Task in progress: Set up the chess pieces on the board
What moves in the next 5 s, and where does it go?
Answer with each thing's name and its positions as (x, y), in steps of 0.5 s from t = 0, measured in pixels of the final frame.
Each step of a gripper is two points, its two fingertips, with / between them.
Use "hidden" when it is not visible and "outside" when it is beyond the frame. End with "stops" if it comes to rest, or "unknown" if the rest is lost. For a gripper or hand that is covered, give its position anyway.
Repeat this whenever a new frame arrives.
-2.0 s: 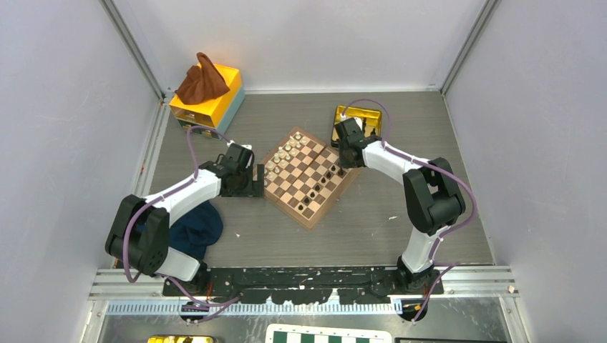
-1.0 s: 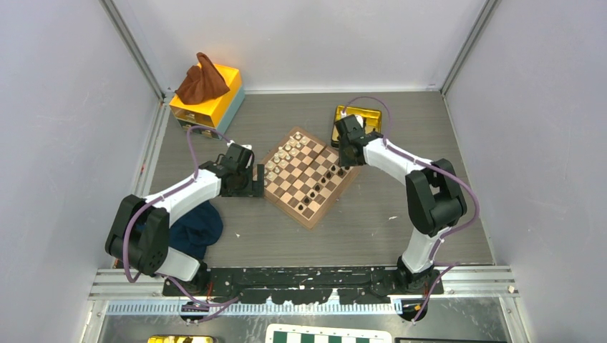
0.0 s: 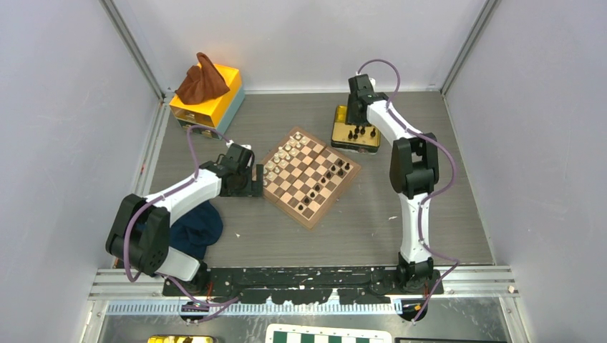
robot's right gripper: (351, 124)/(361, 125) (346, 126)/(355, 127) (347, 131)/(352, 131) (349, 131)/(351, 131) (351, 130)/(352, 130) (351, 123)/(353, 123) (333, 138)/(335, 138) (325, 177)/(327, 176) (312, 197)/(313, 197) stops

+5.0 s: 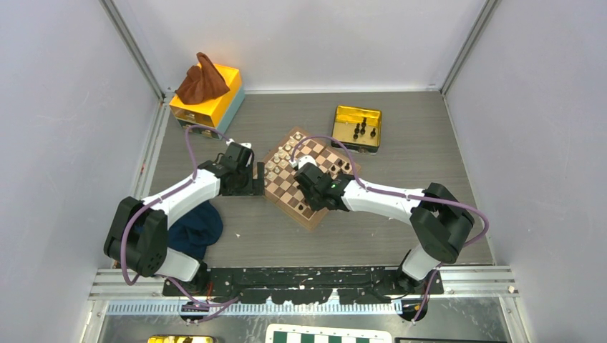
robot's right gripper: (314, 202)/(315, 201) (314, 202)/(315, 201) (312, 201)/(314, 200) (312, 202)/(315, 200) (312, 204)/(317, 201) (305, 193)/(311, 190) (304, 157)/(316, 152) (341, 126)/(352, 126) (347, 130)/(357, 131) stops

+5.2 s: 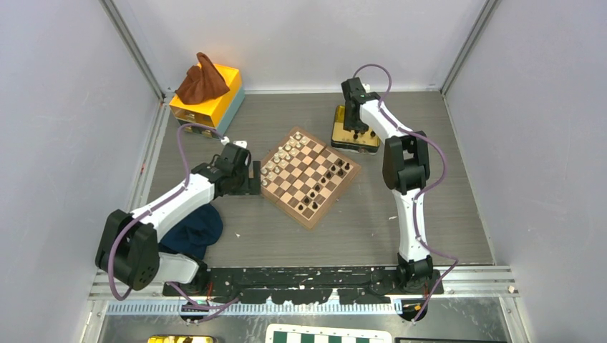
robot's left gripper: (233, 190)/(258, 190) (226, 185)/(252, 184) (221, 182)/(248, 182) (216, 178)/(245, 177) (213, 176)/(242, 175) stops
robot's right gripper: (352, 131)/(361, 131) (351, 132)/(359, 133) (356, 132)/(358, 132) (356, 132)/(359, 132) (350, 128)/(353, 128) (317, 152)/(320, 151) (303, 194)/(306, 193) (305, 202)/(308, 201) (306, 207)/(309, 205) stops

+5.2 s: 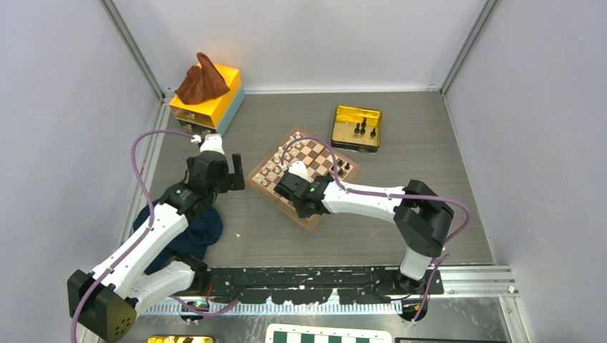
robot's right gripper: (305, 209)/(308, 208) (305, 210)/(308, 208) (305, 210)/(309, 208) (305, 211)/(309, 209) (306, 211)/(312, 209) (304, 207)/(310, 204) (315, 155)/(326, 153) (342, 132)/(354, 132) (348, 122)/(362, 123) (355, 118)/(368, 120) (353, 119)/(364, 120)

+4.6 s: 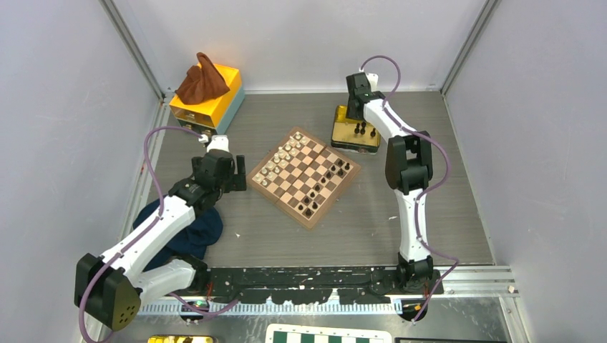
robot's right gripper: (355, 117)/(367, 119) (353, 119)/(363, 120) (354, 121)/(360, 122) (354, 122)/(360, 122) (355, 125)/(359, 125) (356, 126)/(359, 126) (356, 125)/(359, 126) (358, 116)/(361, 116) (346, 123)/(350, 123) (335, 152)/(339, 152) (333, 179)/(337, 178)

